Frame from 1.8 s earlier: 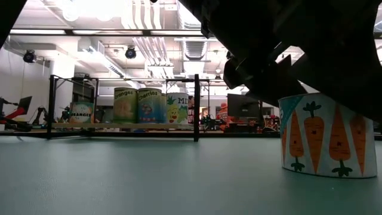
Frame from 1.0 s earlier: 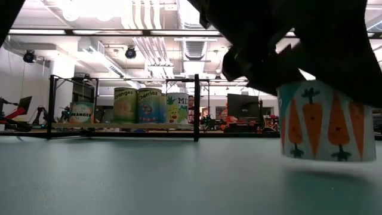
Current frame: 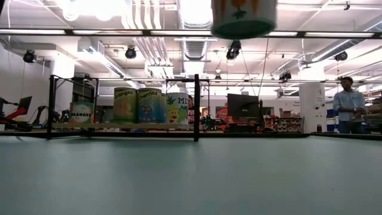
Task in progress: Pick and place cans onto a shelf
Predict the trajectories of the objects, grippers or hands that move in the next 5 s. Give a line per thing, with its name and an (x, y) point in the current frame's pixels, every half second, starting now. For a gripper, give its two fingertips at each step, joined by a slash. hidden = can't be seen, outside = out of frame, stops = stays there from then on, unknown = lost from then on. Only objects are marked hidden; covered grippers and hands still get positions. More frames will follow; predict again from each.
carrot can: (244, 8) (163, 0) (130, 8) (112, 53) (107, 76) (105, 94) (104, 103) (103, 104) (102, 105) (102, 108) (103, 111)
robot's left gripper: outside outside (129, 2)/(143, 4) (102, 45)/(117, 51) (104, 81)/(119, 84) (102, 94)/(118, 96) (96, 99)/(113, 100) (94, 100)/(111, 101) (93, 100)/(111, 101) (93, 100)/(111, 101) (102, 93)/(119, 94)

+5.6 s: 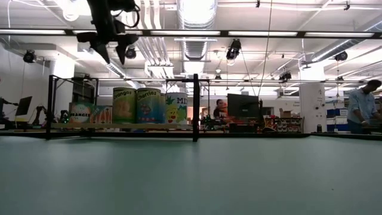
robot's left gripper: (109, 63)/(122, 64) (115, 72)/(118, 72) (109, 90)/(109, 90) (105, 100)/(105, 100) (104, 101)/(104, 101) (104, 100)/(104, 100) (102, 102)/(102, 102) stops

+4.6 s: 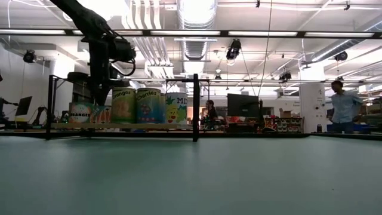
robot's left gripper: (101, 106)/(101, 106) (103, 104)/(103, 104) (101, 105)/(101, 105) (106, 98)/(106, 98) (105, 86)/(105, 86) (103, 97)/(103, 97) (102, 100)/(102, 100) (104, 99)/(104, 99) (103, 99)/(103, 99) (105, 101)/(105, 101) (131, 61)/(131, 61)

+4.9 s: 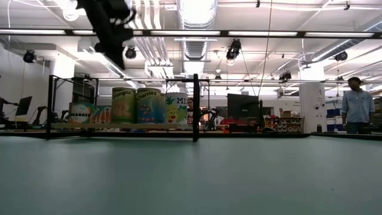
robot's left gripper: (122, 71)/(122, 71) (142, 39)/(142, 39) (134, 51)/(134, 51) (108, 80)/(108, 80) (103, 92)/(103, 92) (116, 88)/(116, 88) (107, 88)/(107, 88) (100, 101)/(100, 101) (107, 92)/(107, 92) (129, 61)/(129, 61) (123, 74)/(123, 74)
robot's right gripper: outside outside (246, 21)/(246, 21) (247, 15)/(247, 15) (247, 12)/(247, 12) (247, 13)/(247, 13) (247, 16)/(247, 16) (247, 17)/(247, 17) (247, 17)/(247, 17) (245, 15)/(245, 15) (244, 16)/(244, 16)

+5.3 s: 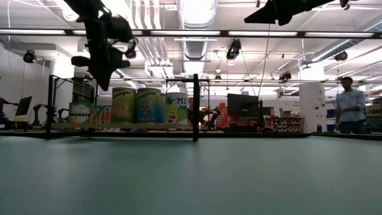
robot's left gripper: (106, 89)/(106, 89) (103, 102)/(103, 102) (97, 105)/(97, 105) (93, 107)/(93, 107) (91, 107)/(91, 107) (91, 107)/(91, 107) (89, 107)/(89, 107) (96, 97)/(96, 97) (135, 67)/(135, 67) (142, 70)/(142, 70) (148, 56)/(148, 56)

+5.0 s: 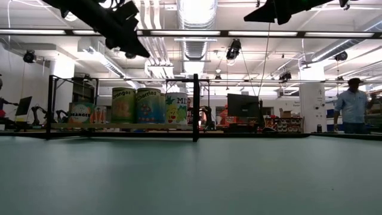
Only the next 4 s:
robot's left gripper: (148, 56)/(148, 56) (146, 50)/(146, 50) (141, 46)/(141, 46) (128, 49)/(128, 49) (110, 60)/(110, 60) (108, 78)/(108, 78) (106, 85)/(106, 85) (110, 94)/(110, 94) (112, 93)/(112, 93)
robot's right gripper: (244, 15)/(244, 15) (240, 15)/(240, 15) (220, 32)/(220, 32) (203, 42)/(203, 42) (204, 43)/(204, 43) (207, 50)/(207, 50) (209, 58)/(209, 58) stops

